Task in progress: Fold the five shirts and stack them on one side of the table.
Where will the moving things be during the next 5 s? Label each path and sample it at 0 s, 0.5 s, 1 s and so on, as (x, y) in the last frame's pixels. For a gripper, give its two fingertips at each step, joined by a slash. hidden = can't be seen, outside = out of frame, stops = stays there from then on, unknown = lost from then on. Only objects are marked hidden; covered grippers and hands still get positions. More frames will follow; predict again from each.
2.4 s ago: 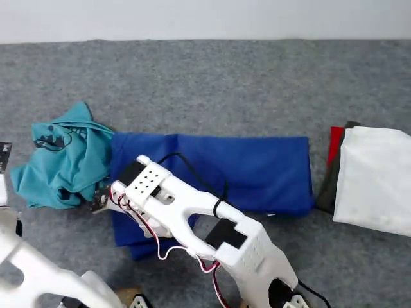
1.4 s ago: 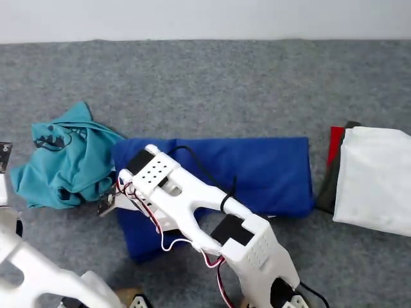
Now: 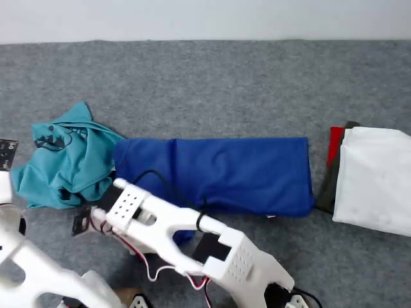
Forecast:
blue shirt: (205, 185) (206, 184) (207, 182) (211, 178) stops
right gripper: (153, 244)/(148, 248) (151, 234)/(147, 237) (151, 220)/(148, 223) (163, 189)/(160, 192) (168, 167)/(165, 170) (161, 172)/(158, 175) (165, 181)/(161, 184) (165, 172)/(162, 175) (156, 177)/(153, 180) (160, 169)/(156, 172) (181, 179)/(175, 184)

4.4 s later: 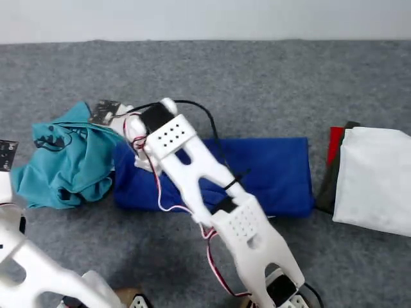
right gripper: (156, 167)/(153, 169) (177, 177)/(171, 182) (198, 187)/(189, 194) (217, 192)/(207, 200) (213, 187)/(204, 196) (197, 183)/(187, 191) (185, 190)/(176, 198) (177, 170)/(167, 179) (173, 190)/(165, 199) (192, 198)/(183, 207) (198, 182)/(189, 191)

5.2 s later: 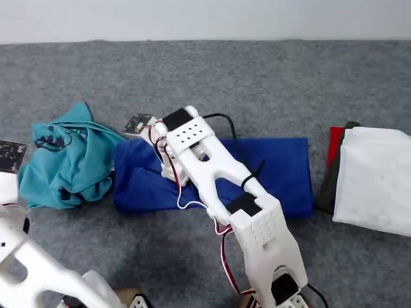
blue shirt: (213, 176) (213, 176) (213, 176) (213, 176) (213, 176) (213, 176) (213, 177) (212, 177) (194, 177) (174, 176) (167, 174)
right gripper: (194, 176)/(185, 185) (190, 169)/(180, 177) (196, 172)/(187, 181) (202, 176)/(193, 184) (245, 164)/(233, 171) (291, 167)/(275, 170) (302, 172)/(288, 173) (294, 169)/(287, 170) (247, 171)/(242, 173) (188, 172)/(184, 175) (150, 170)/(146, 173)

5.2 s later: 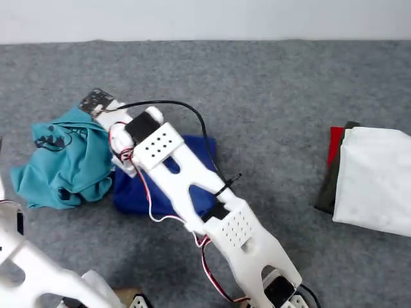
blue shirt: (164, 174) (165, 174) (165, 174) (165, 175) (165, 176) (165, 176) (165, 176) (165, 176) (166, 177) (168, 178) (177, 178)
right gripper: (134, 169)/(130, 173) (171, 154)/(159, 164) (176, 178)/(166, 188) (152, 185)/(142, 195) (168, 165)/(157, 175) (165, 155)/(155, 165) (182, 160)/(168, 169) (215, 181)/(192, 191) (216, 190)/(194, 200) (205, 193)/(199, 196) (219, 184)/(213, 187)

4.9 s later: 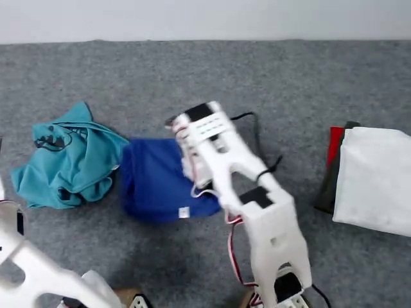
blue shirt: (172, 179) (196, 172) (221, 165) (240, 160) (240, 160) (240, 160) (237, 161) (231, 162) stops
right gripper: (214, 186)/(209, 189) (237, 176)/(230, 179) (261, 165)/(251, 169) (274, 164)/(262, 169) (253, 192)/(239, 200) (241, 177)/(228, 185) (213, 164)/(201, 172) (210, 156)/(198, 164) (240, 152)/(218, 154) (265, 171)/(225, 158) (271, 176)/(232, 158)

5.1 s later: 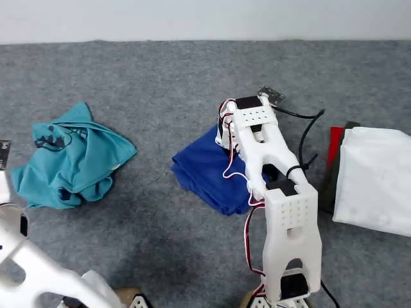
blue shirt: (231, 164) (233, 165) (236, 166) (297, 156) (355, 157) (369, 170) stops
right gripper: (272, 176)/(234, 158) (268, 163)/(244, 152) (263, 150)/(255, 147) (312, 136)/(307, 135) (369, 142)/(364, 140) (394, 155)/(387, 153) (388, 164)/(375, 161) (383, 173)/(363, 169) (361, 175)/(341, 171) (382, 180)/(363, 175) (409, 202)/(393, 195)

